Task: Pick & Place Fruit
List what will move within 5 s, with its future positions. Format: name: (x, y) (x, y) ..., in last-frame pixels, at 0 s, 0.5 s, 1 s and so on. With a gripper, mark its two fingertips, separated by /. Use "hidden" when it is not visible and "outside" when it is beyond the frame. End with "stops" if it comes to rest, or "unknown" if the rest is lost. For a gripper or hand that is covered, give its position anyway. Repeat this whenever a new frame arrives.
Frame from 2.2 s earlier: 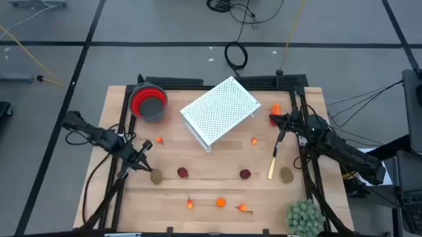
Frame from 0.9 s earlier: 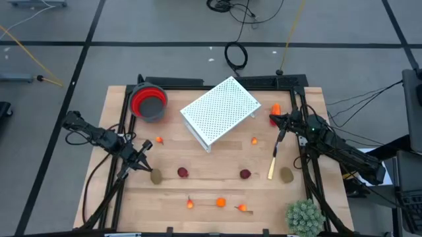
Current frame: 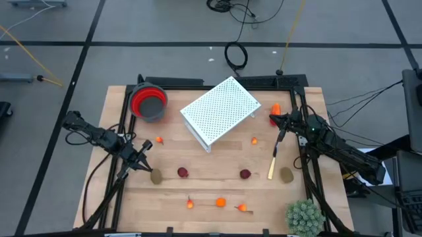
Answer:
robot's left gripper: (151, 172)/(151, 172) (151, 172)/(151, 172) (154, 160)/(154, 160) (143, 121)/(143, 122) (158, 109)/(158, 109) (170, 97)/(171, 97) (157, 92)/(157, 92) (133, 104)/(133, 104) (122, 103)/(122, 103) (126, 99)/(126, 99) (128, 102)/(129, 102)

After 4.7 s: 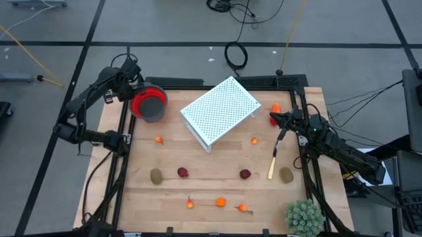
red and gray colander: (148, 103) (148, 103) (148, 103) (148, 103) (148, 103) (149, 103) (150, 100) (149, 93) (152, 73) (161, 60) (173, 74)
robot's left gripper: (127, 100)/(127, 100) (128, 103)/(131, 102) (126, 106)/(133, 102) (129, 117)/(137, 112) (133, 119)/(140, 114) (134, 117)/(136, 116) (134, 114)/(135, 114) (134, 103)/(134, 103) (140, 85)/(140, 85) (153, 65)/(153, 65) (162, 70)/(162, 70)

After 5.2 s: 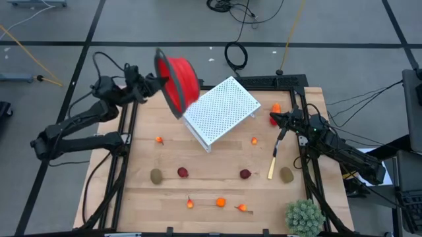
red and gray colander: (178, 82) (189, 88) (189, 76) (196, 73) (210, 86) (209, 103) (207, 110) (206, 108) (205, 107) (208, 112) (209, 113)
robot's left gripper: (169, 78)/(169, 78) (180, 86)/(180, 86) (178, 73)/(178, 73) (184, 79)/(184, 79) (193, 85)/(193, 85) (189, 101)/(189, 101) (193, 105)/(193, 105) (191, 99)/(191, 99) (189, 99)/(189, 99) (190, 104)/(190, 104) (193, 106)/(194, 106)

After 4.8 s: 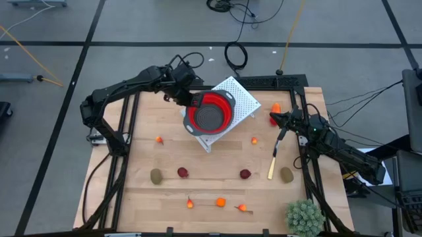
robot's left gripper: (193, 105)/(193, 106) (193, 105)/(193, 105) (191, 106)/(192, 106) (190, 105)/(191, 105) (190, 105)/(191, 106) (186, 103)/(193, 106) (184, 100)/(192, 103) (163, 98)/(172, 100) (153, 112)/(162, 114) (153, 110)/(162, 113) (157, 109)/(166, 113)

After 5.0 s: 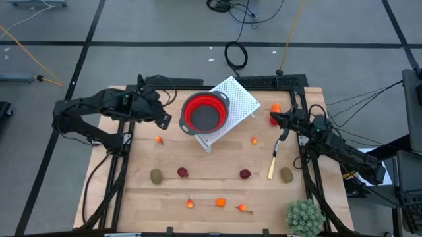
robot's left gripper: (157, 109)/(166, 113) (162, 120)/(169, 124) (169, 130)/(173, 135) (174, 138)/(177, 144) (176, 140)/(178, 147) stops
robot's right gripper: (270, 113)/(270, 113) (270, 110)/(270, 110) (267, 102)/(267, 102) (269, 100)/(269, 100) (274, 106)/(274, 106) (277, 108)/(277, 108) (276, 110)/(280, 109) (274, 109)/(284, 107) (272, 112)/(284, 110) (271, 111)/(282, 110) (269, 116)/(280, 116)

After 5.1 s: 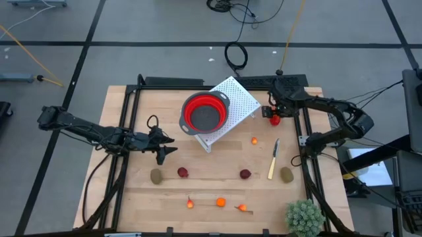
red-orange mango: (275, 115) (276, 115) (280, 104) (274, 97) (268, 90) (264, 97) (256, 105) (247, 120) (247, 130) (243, 131) (237, 132)
robot's left gripper: (175, 141)/(178, 149) (175, 141)/(178, 149) (176, 141)/(178, 149) (177, 141)/(179, 148) (180, 139)/(181, 145) (182, 126)/(184, 132) (204, 124)/(208, 134) (226, 119)/(231, 130) (239, 121)/(242, 134) stops
robot's right gripper: (269, 116)/(280, 116) (270, 116)/(278, 116) (274, 105)/(281, 106) (272, 87)/(277, 88) (262, 94)/(267, 88) (257, 103)/(261, 92) (250, 110)/(253, 99) (244, 127)/(244, 116) (245, 136)/(244, 125) (240, 139)/(239, 127) (235, 140)/(233, 129)

